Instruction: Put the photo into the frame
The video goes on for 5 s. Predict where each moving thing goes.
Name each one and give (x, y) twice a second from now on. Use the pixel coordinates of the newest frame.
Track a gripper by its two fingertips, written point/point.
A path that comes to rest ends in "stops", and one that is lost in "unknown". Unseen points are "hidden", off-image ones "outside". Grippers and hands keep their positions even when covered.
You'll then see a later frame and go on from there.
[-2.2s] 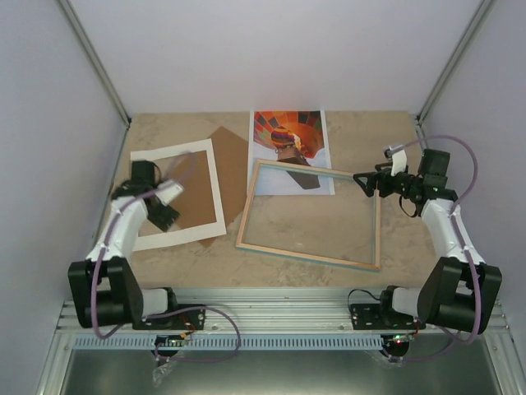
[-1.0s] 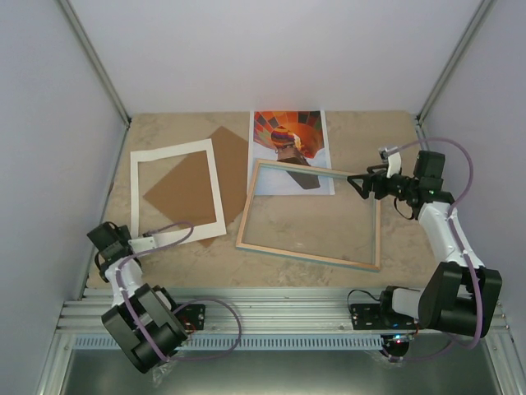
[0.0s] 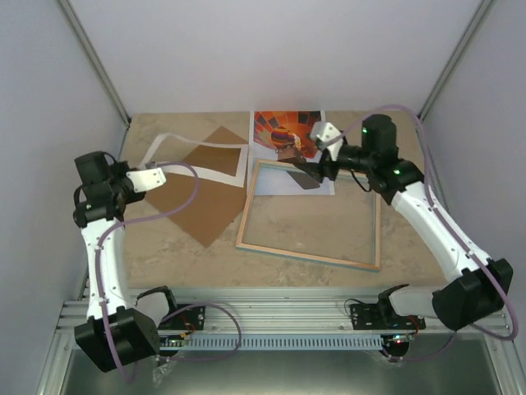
white mat border: (196, 160) (203, 146) (205, 140) (200, 139) (215, 127) (271, 134) (306, 197) (317, 204) (314, 209) stops
robot's left gripper: (137, 170)/(137, 171) (160, 164)/(161, 164) (160, 167)/(161, 167) (160, 167)/(161, 167) (123, 99)/(160, 120) (131, 97)/(167, 103) (178, 144)/(204, 151) (197, 163)/(220, 170) stops
robot's right gripper: (294, 164)/(305, 137) (239, 182)/(242, 153) (227, 161)/(231, 144) (226, 151)/(227, 144) (236, 125)/(236, 125) (316, 152)/(316, 152) (357, 205)/(357, 205) (369, 218)/(369, 218) (365, 223)/(365, 223) (364, 217)/(364, 217) (358, 213)/(368, 225)

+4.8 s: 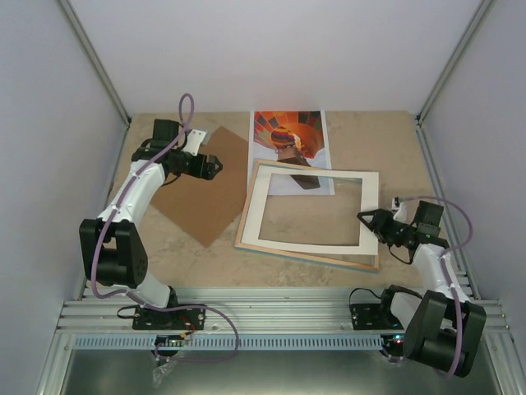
robot's left gripper: (199, 161)/(222, 167) (201, 159)/(223, 166) (203, 156)/(226, 164) (210, 156)/(233, 163) (209, 154)/(232, 161) (212, 141)/(237, 144) (228, 129)/(249, 123) (235, 136)/(253, 127) (246, 137)/(261, 128) (255, 140)/(266, 129) (260, 141)/(269, 131)
robot's right gripper: (359, 215)/(364, 222) (363, 209)/(381, 226) (360, 205)/(380, 219) (357, 221)/(378, 238) (348, 229)/(371, 243) (342, 202)/(365, 209) (332, 151)/(350, 147) (320, 142)/(338, 141) (320, 144)/(338, 145) (317, 142)/(332, 144) (315, 144)/(325, 147)

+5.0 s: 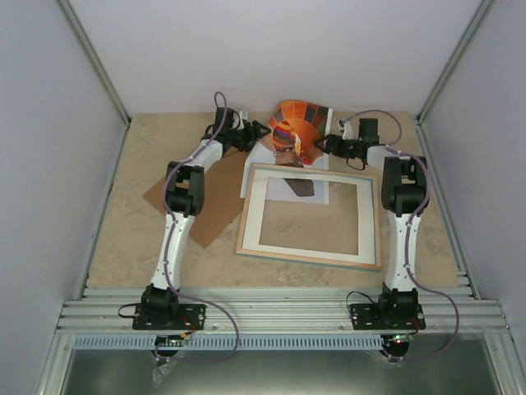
white mat border: (311, 215) (311, 215) (311, 216) (304, 223) stops
hot air balloon photo: (291, 154) (292, 155) (291, 148) (280, 117) (269, 126) (266, 167) (271, 197) (278, 202) (283, 206) (296, 201) (301, 197)
wooden picture frame: (311, 215) (311, 215) (311, 216) (304, 223) stops
robot's left gripper: (260, 141)/(269, 131) (266, 143)/(274, 135) (267, 134)/(268, 133) (256, 104)/(257, 104) (251, 81)/(251, 81) (288, 197)/(288, 197) (296, 208)/(296, 209) (302, 223)/(303, 223) (307, 227)/(307, 227) (286, 198)/(300, 221) (255, 175)/(276, 193)
robot's right gripper: (315, 144)/(325, 147) (316, 142)/(324, 146) (315, 141)/(325, 144) (342, 108)/(358, 102) (371, 123)/(388, 121) (362, 182)/(369, 195) (351, 192)/(359, 207) (344, 193)/(350, 207) (340, 196)/(342, 200) (354, 205)/(354, 205) (357, 209)/(357, 209)

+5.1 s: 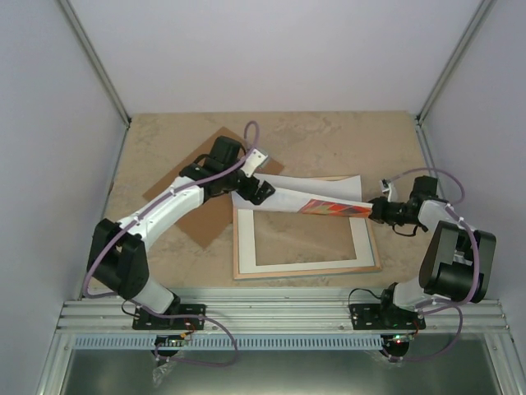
hot air balloon photo: (301, 197) (305, 222) (303, 224) (302, 226) (302, 226) (304, 226) (317, 212) (332, 203) stops
wooden picture frame: (302, 226) (302, 226) (302, 226) (302, 226) (302, 226) (304, 226) (317, 212) (332, 203) stops
robot's left gripper: (253, 174)/(274, 191) (253, 180)/(266, 200) (230, 183)/(253, 190) (225, 179)/(250, 185) (225, 180)/(247, 187) (231, 204)/(242, 207) (248, 187)/(254, 188) (268, 171)/(282, 175) (226, 164)/(249, 179) (221, 183)/(241, 199) (190, 159)/(214, 166)
robot's right gripper: (357, 209)/(357, 209) (359, 202)/(359, 202) (357, 213)/(357, 213) (354, 205)/(368, 215) (364, 193)/(378, 197) (363, 203)/(373, 206) (374, 197)/(379, 198) (394, 189)/(402, 192) (393, 159)/(413, 161) (388, 137)/(415, 131) (298, 166)/(315, 162)

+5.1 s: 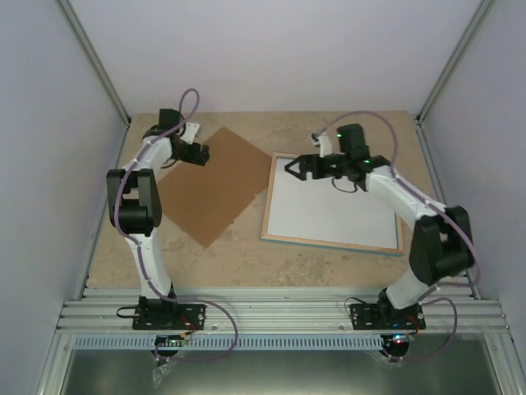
brown backing board: (214, 184) (214, 184) (211, 182) (210, 184) (208, 184) (206, 178) (226, 178) (236, 183) (242, 186) (240, 172) (247, 115)
robot's left gripper: (183, 153)/(207, 158) (170, 157)/(194, 158) (175, 164)/(196, 166) (165, 187)/(186, 187) (164, 186)/(183, 183) (162, 184)/(179, 182) (180, 185)/(195, 184) (196, 186)/(211, 186) (198, 185)/(212, 185) (193, 186)/(208, 184) (149, 122)/(173, 121)
robot's right gripper: (285, 168)/(303, 166) (238, 202)/(259, 203) (228, 197)/(249, 202) (234, 177)/(254, 184) (236, 178)/(251, 184) (243, 174)/(247, 177) (254, 165)/(258, 168) (280, 186)/(285, 190) (279, 187)/(285, 192) (273, 173)/(273, 174) (274, 122)/(275, 122)

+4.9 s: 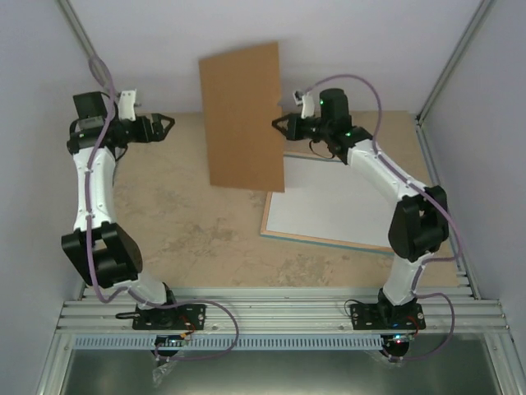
hot air balloon photo: (332, 202) (332, 202) (332, 202) (332, 202) (332, 202) (332, 202) (332, 202) (332, 202) (332, 202) (331, 199) (310, 194)
wooden picture frame: (332, 202) (332, 202) (332, 202) (332, 202) (332, 202) (332, 202) (332, 202) (332, 202) (332, 202) (331, 199) (310, 194)
brown backing board: (242, 119) (280, 85) (287, 105) (272, 109) (278, 109) (275, 113) (270, 120) (255, 120) (251, 121) (251, 122) (245, 122)
robot's left gripper: (149, 122)/(173, 122) (151, 103)/(169, 94) (179, 117)/(183, 101) (196, 127)/(198, 116) (186, 122)/(185, 111) (207, 120)/(206, 115) (206, 121)/(206, 120) (193, 122)/(193, 122) (193, 125)/(194, 124) (194, 126)/(194, 126) (187, 126)/(187, 126)
robot's right gripper: (274, 122)/(275, 122) (309, 94)/(310, 93) (300, 141)/(300, 141) (288, 149)/(288, 148) (292, 148)/(292, 148) (288, 152)/(288, 152) (289, 166)/(296, 150) (345, 187)/(367, 162) (402, 202)/(417, 201) (396, 203)/(406, 205) (372, 194)/(378, 195)

